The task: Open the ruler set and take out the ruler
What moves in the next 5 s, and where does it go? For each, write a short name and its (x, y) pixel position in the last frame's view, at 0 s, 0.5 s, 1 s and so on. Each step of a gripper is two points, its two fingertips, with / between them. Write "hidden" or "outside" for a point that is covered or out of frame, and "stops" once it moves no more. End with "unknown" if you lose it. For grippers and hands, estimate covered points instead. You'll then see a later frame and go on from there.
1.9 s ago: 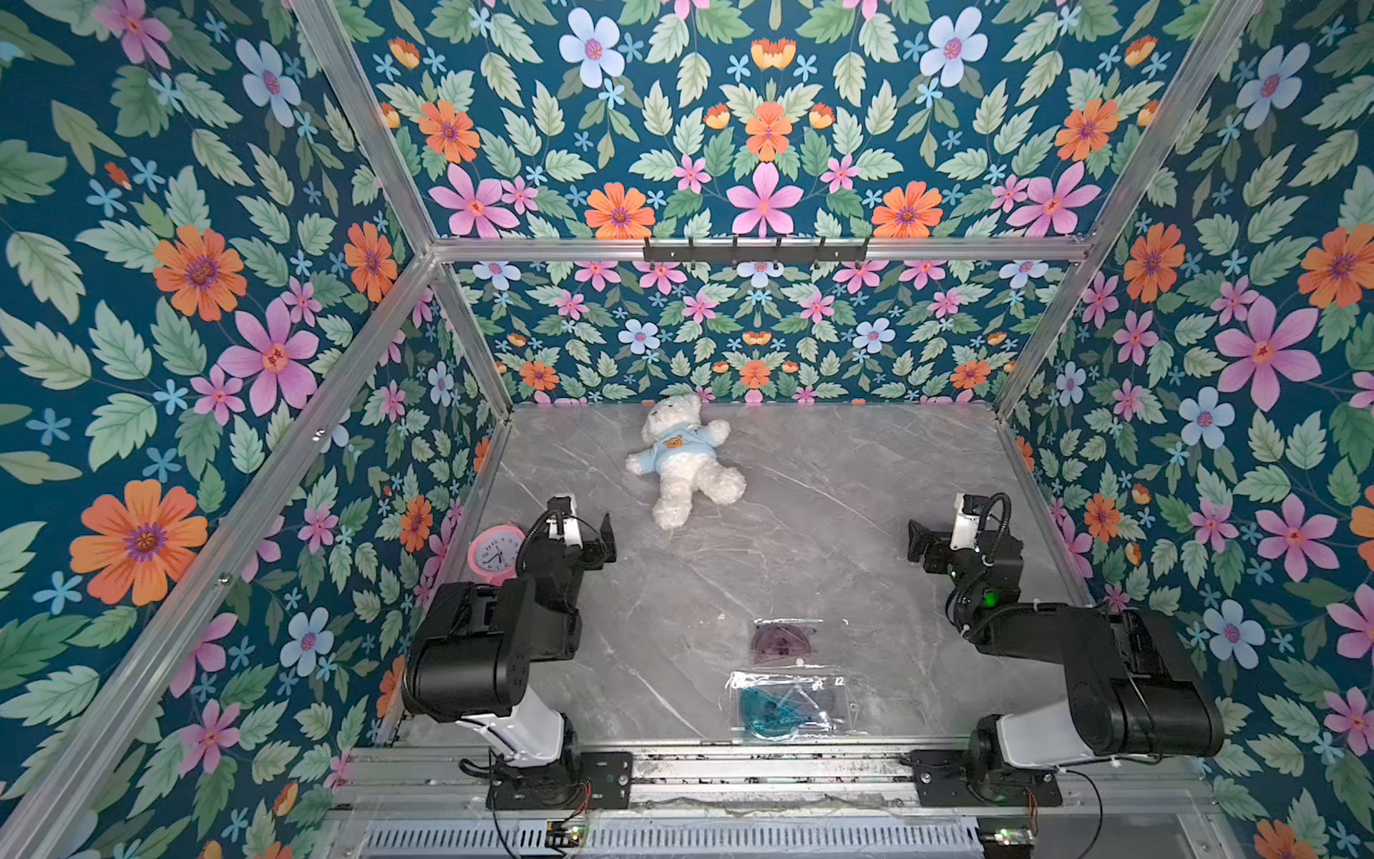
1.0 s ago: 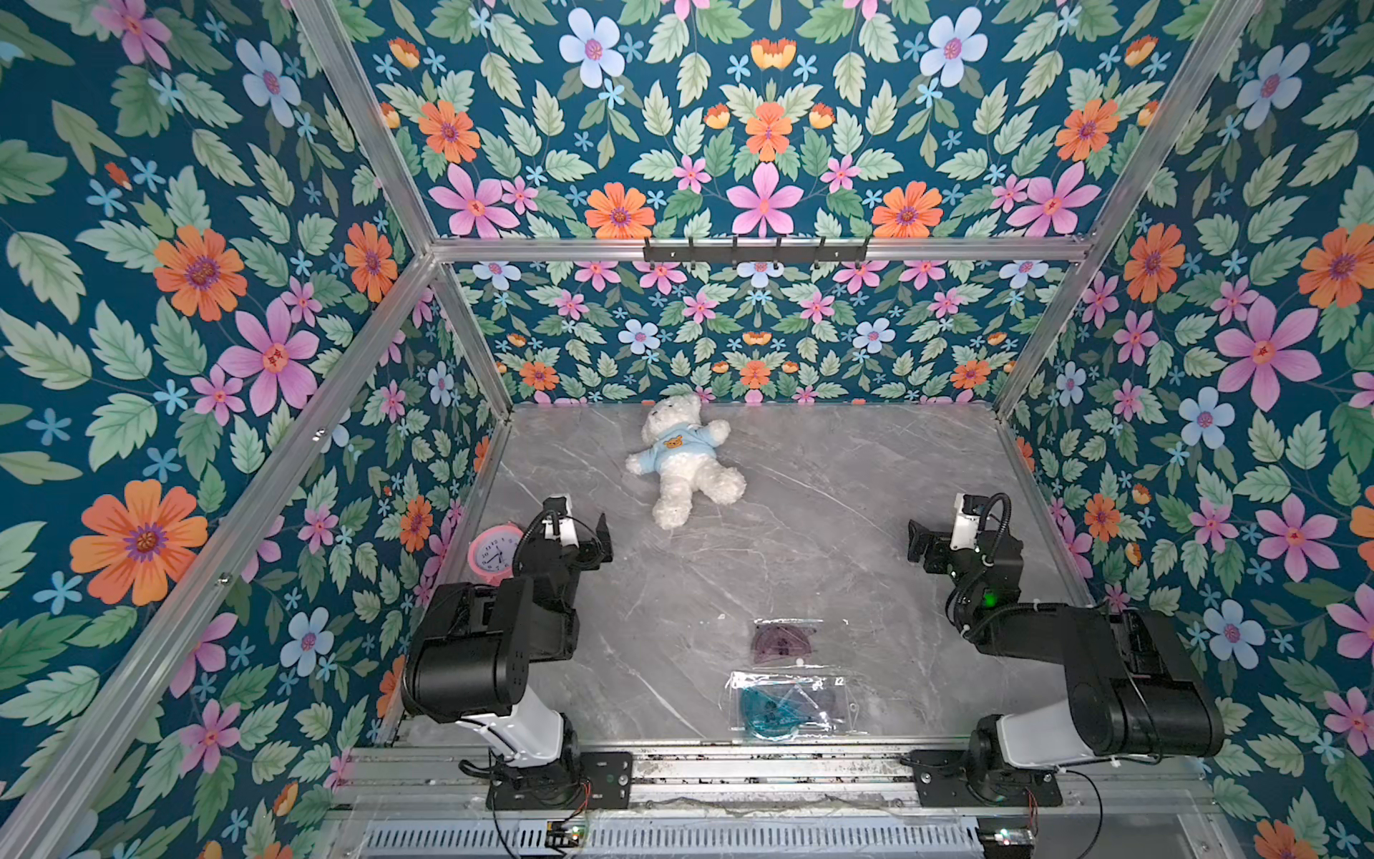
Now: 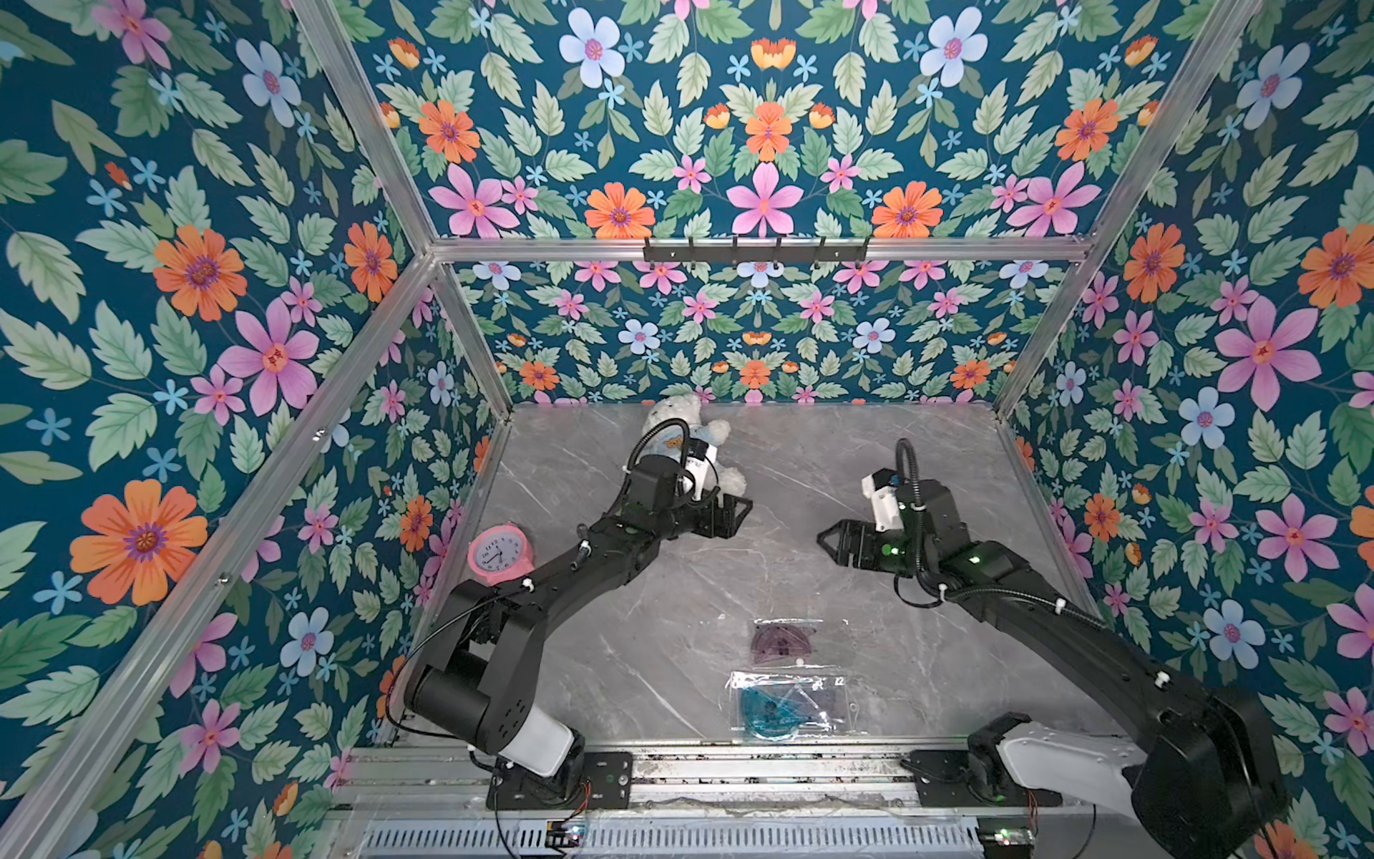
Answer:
clear plastic ruler set pouch: (801, 642) (801, 642) (801, 642) (797, 642) (795, 640) (796, 639) (791, 633) (777, 617) (767, 607) stops
purple protractor: (781, 642) (781, 642) (781, 642) (779, 642) (778, 640) (779, 640) (776, 636) (769, 626) (763, 620) stops
robot's left gripper: (712, 494)/(750, 503) (725, 557)/(765, 579) (725, 570)/(764, 591) (723, 570)/(762, 591) (722, 560)/(762, 580) (739, 558)/(776, 590) (739, 566)/(771, 600) (728, 567)/(757, 593) (735, 566)/(751, 578) stops
robot's right gripper: (820, 538)/(853, 543) (814, 637)/(854, 635) (817, 674)/(852, 675) (813, 667)/(826, 667) (805, 644)/(834, 642) (816, 653)/(866, 655) (787, 651)/(827, 665) (784, 599)/(812, 620) (772, 575)/(792, 594) stops

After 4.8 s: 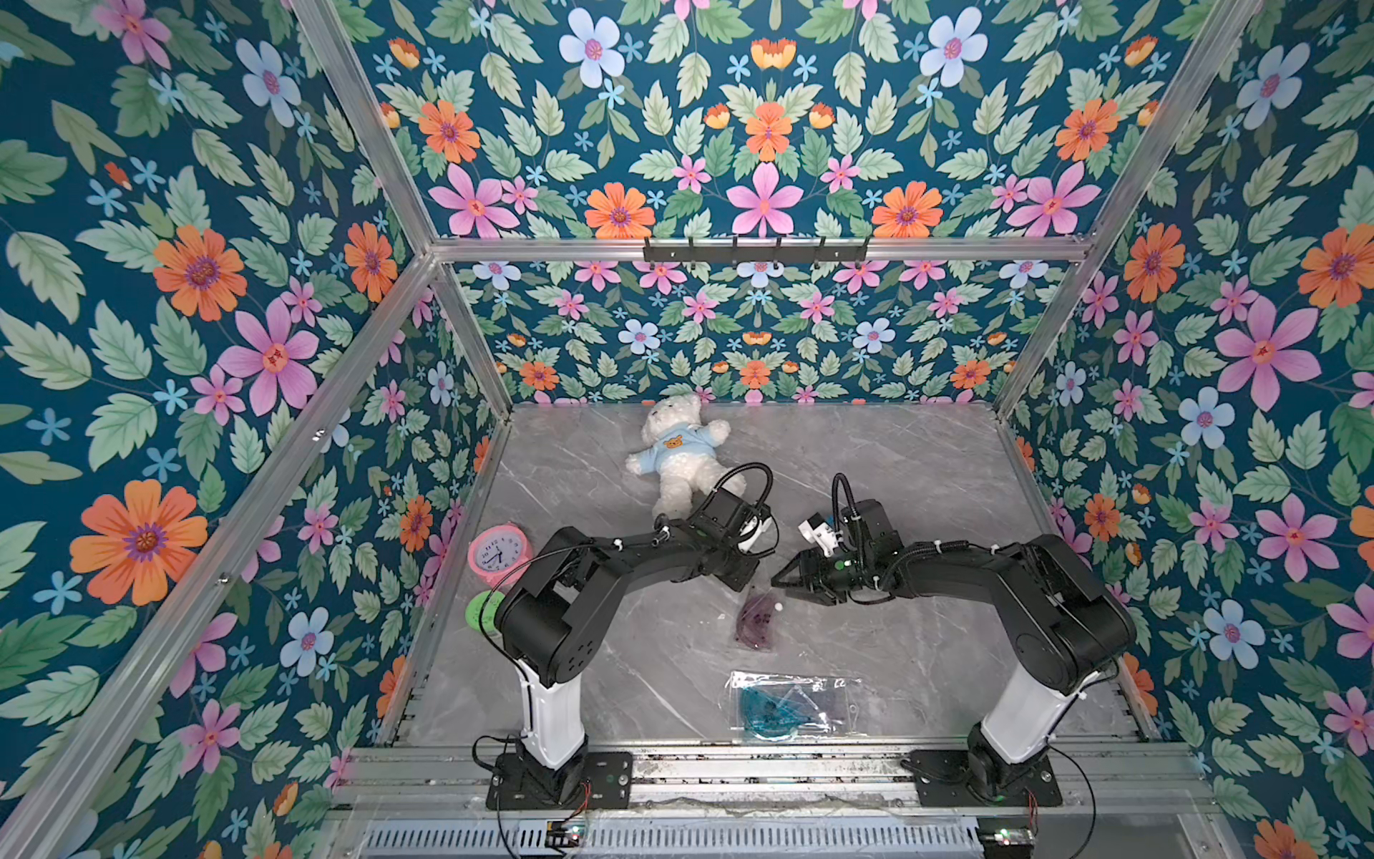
clear plastic ruler set pouch: (760, 606) (756, 604) (754, 597) (765, 567) (780, 527) (783, 510) (782, 503) (780, 499) (776, 495) (772, 491) (755, 463)
purple protractor: (756, 618) (752, 617) (751, 610) (764, 581) (778, 538) hidden hidden hidden hidden hidden hidden
robot's left gripper: (741, 566)/(753, 576) (740, 567)/(753, 576) (736, 566)/(754, 579) (703, 525)/(739, 546) (727, 498)/(764, 525) (752, 504)/(788, 532) (764, 504)/(793, 524) (757, 507)/(786, 525) (760, 511)/(765, 515) (756, 512)/(759, 513) (751, 501)/(754, 503)
robot's right gripper: (773, 583)/(786, 592) (770, 581)/(779, 586) (772, 584)/(773, 584) (776, 539)/(777, 539) (792, 500)/(792, 500) (796, 486)/(797, 486) (797, 475)/(798, 475) (788, 470)/(788, 470) (782, 470)/(782, 470) (774, 469)/(784, 476) (783, 468)/(809, 487)

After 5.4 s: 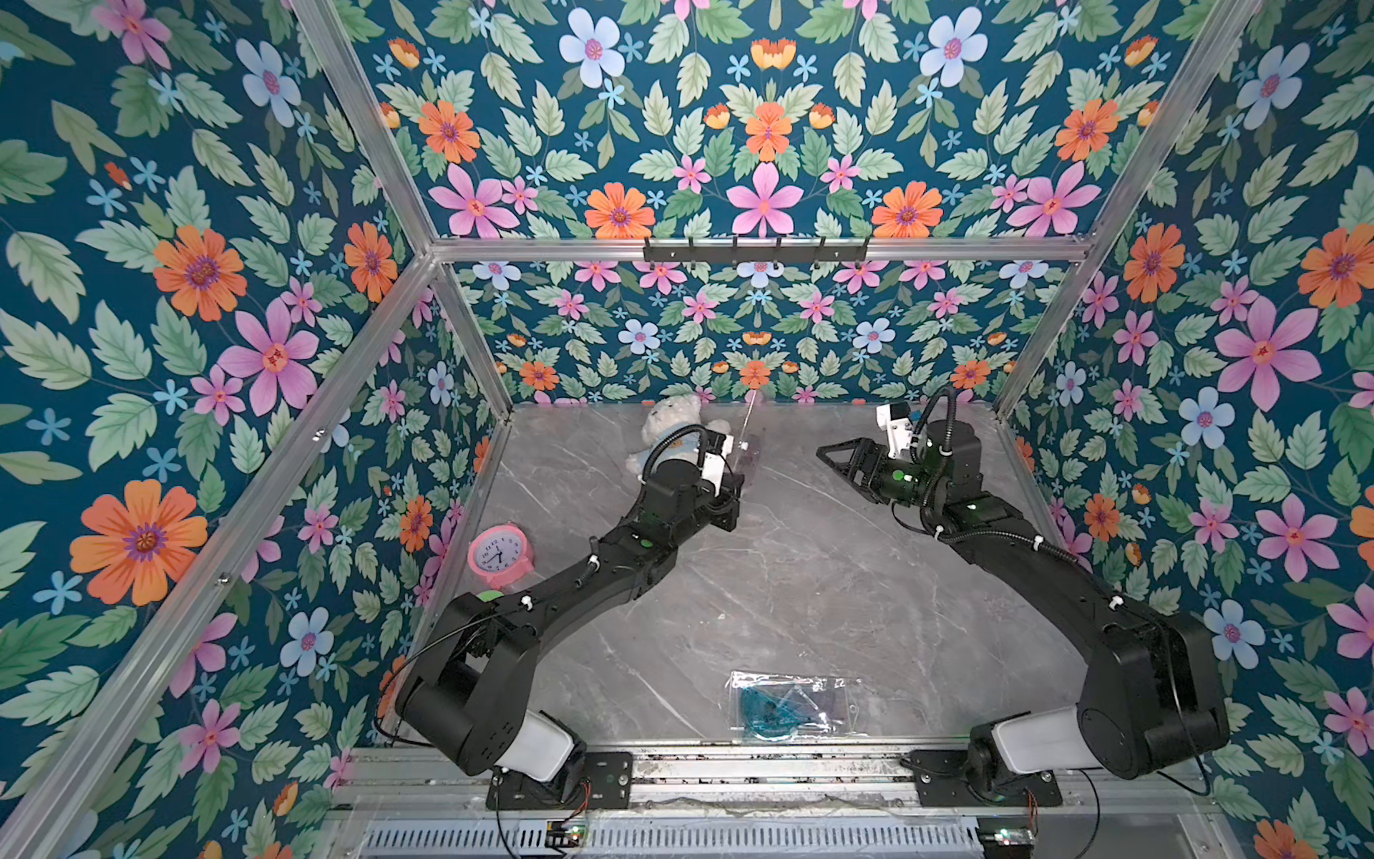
clear plastic ruler set pouch: (741, 438) (774, 441) (789, 450) (795, 456) (802, 460) (803, 461) (804, 462) (805, 464) (812, 470) (821, 477) (826, 481)
purple protractor: (739, 453) (774, 458) (784, 469) (788, 475) (792, 482) (792, 486) (794, 489) (798, 491) (809, 493) (823, 495) (830, 496)
robot's left gripper: (740, 478)/(744, 479) (763, 479)/(765, 480) (768, 494)/(769, 495) (772, 494)/(773, 495) (778, 495)/(779, 496) (778, 495)/(779, 497) (749, 466)/(767, 479) (725, 455)/(755, 470) (744, 459)/(789, 490) (759, 455)/(805, 482) (770, 456)/(817, 484)
robot's right gripper: (818, 452)/(833, 467) (813, 455)/(815, 453) (803, 454)/(801, 449) (793, 461)/(791, 456) (789, 461)/(788, 458) (790, 460)/(790, 459) (796, 453)/(795, 452) (798, 452)/(798, 452) (810, 445)/(810, 444) (825, 444)/(825, 444) (827, 447)/(827, 447)

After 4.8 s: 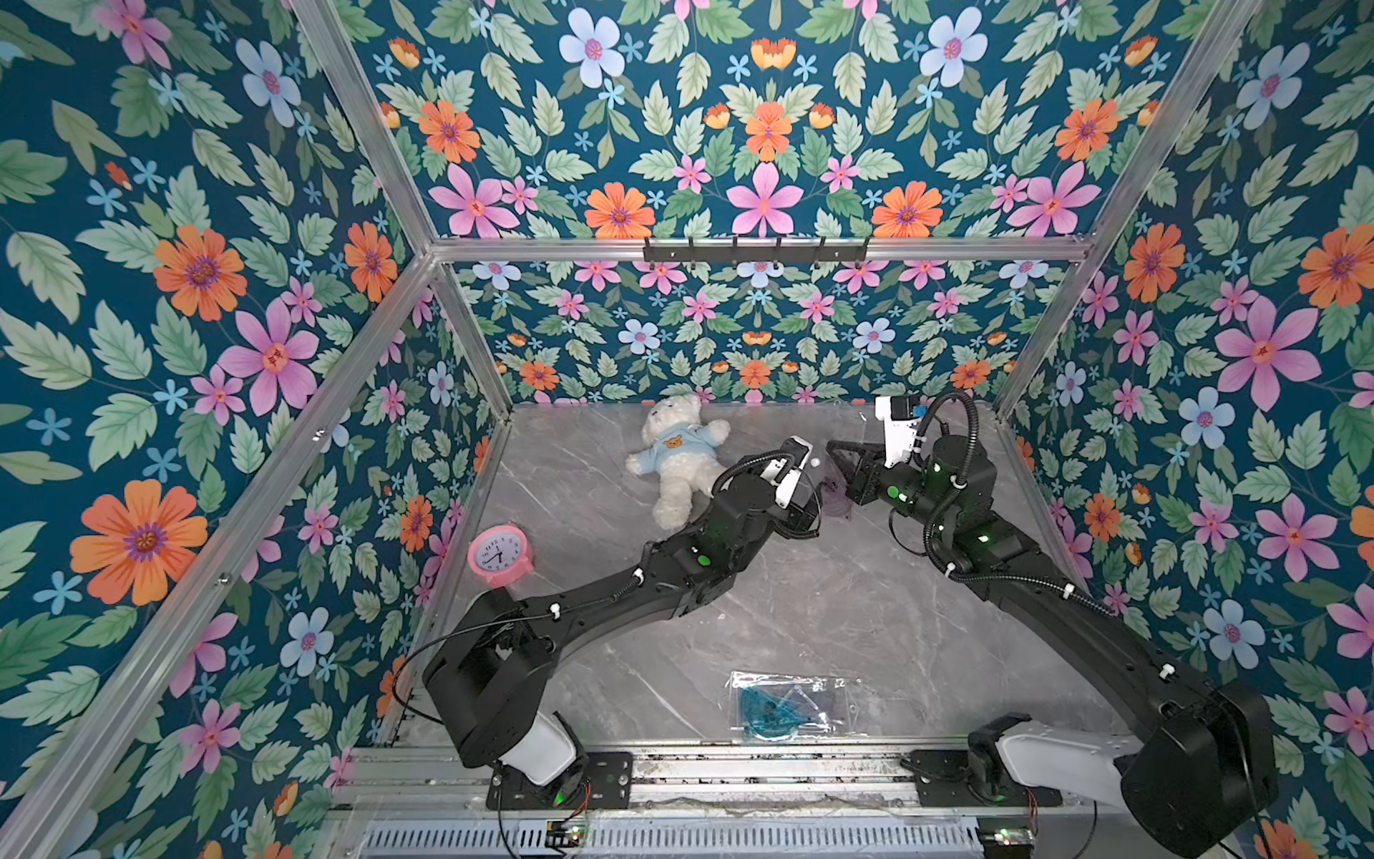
clear plastic ruler set pouch: (827, 481) (824, 481) (821, 481) (818, 482) (808, 482) (794, 479) (778, 476) (762, 474) (754, 473) stops
purple protractor: (831, 496) (828, 496) (825, 496) (821, 496) (810, 495) (795, 491) (779, 487) (762, 483) (753, 481) stops
robot's left gripper: (773, 456)/(819, 485) (764, 453)/(810, 476) (762, 450)/(803, 468) (786, 458)/(797, 464) (783, 458)/(786, 459) (771, 458)/(772, 459) (746, 446)/(747, 446) (749, 455)/(750, 455) stops
robot's right gripper: (827, 445)/(828, 445) (824, 449)/(825, 448) (822, 448)/(823, 448) (821, 448)/(821, 448) (822, 447)/(822, 447) (819, 452)/(819, 452) (822, 451)/(838, 450) (799, 443)/(803, 442) (764, 450)/(767, 450) (755, 462)/(758, 462) (755, 458)/(766, 458)

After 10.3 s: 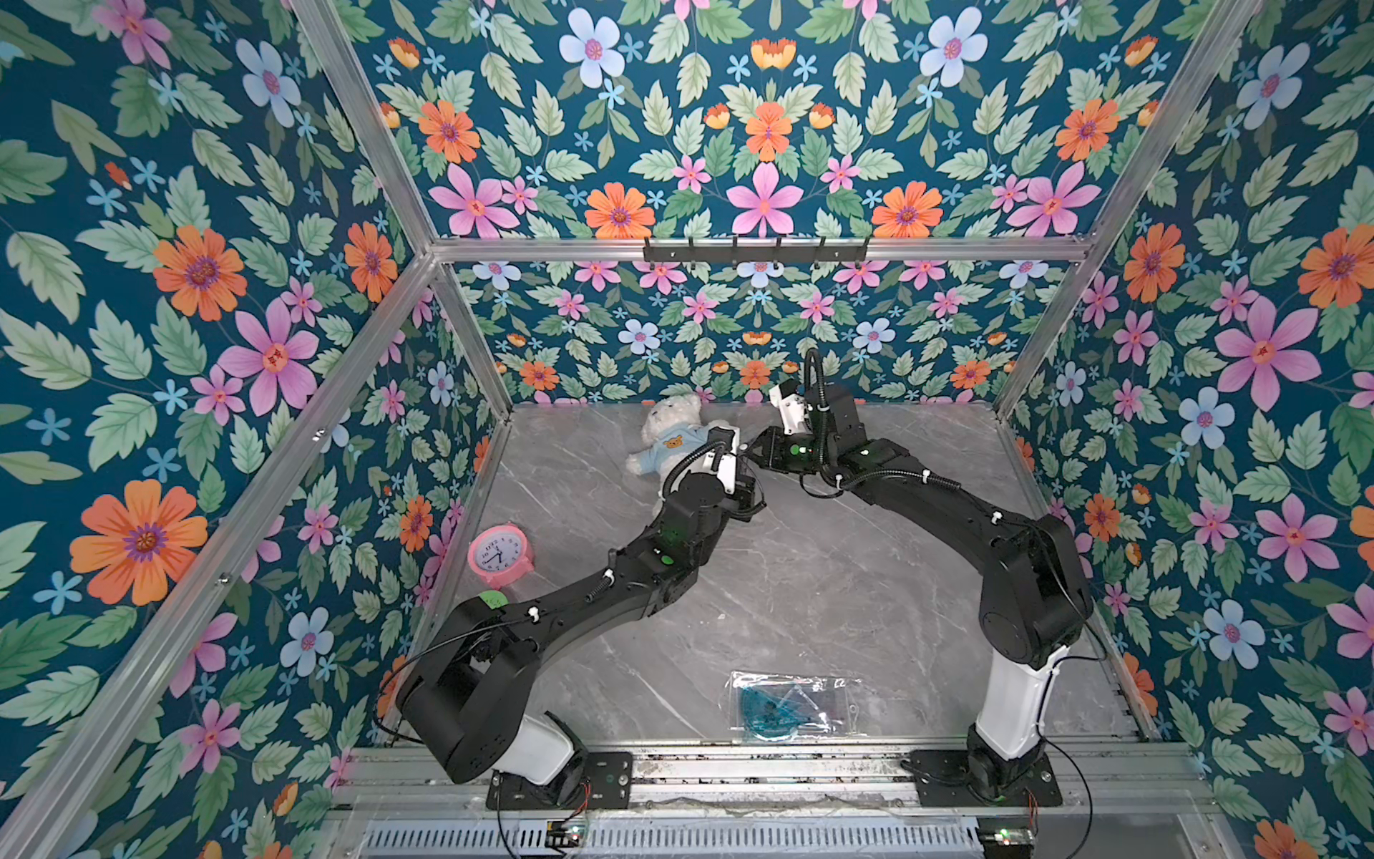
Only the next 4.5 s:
clear plastic ruler set pouch: (743, 468) (736, 468) (730, 464) (722, 458) (714, 454) (711, 451) (711, 446) (725, 445) (737, 439) (741, 436)
purple protractor: (745, 470) (743, 468) (764, 466) (786, 458) (797, 450) (801, 453) (803, 464) stops
robot's left gripper: (740, 458)/(741, 458) (729, 458)/(730, 459) (721, 458)/(722, 459) (712, 456)/(714, 456) (698, 453)/(700, 453) (698, 447)/(699, 447) (697, 446)/(699, 446) (705, 444)/(707, 444) (727, 441)/(729, 441) (740, 442)/(742, 442)
robot's right gripper: (742, 448)/(745, 449) (750, 445)/(751, 445) (774, 440)/(774, 441) (796, 435)/(797, 435) (816, 443)/(816, 443) (823, 432)/(823, 433) (821, 450)/(822, 451) (817, 455)/(827, 471) (801, 412)/(808, 418) (761, 433)/(765, 436)

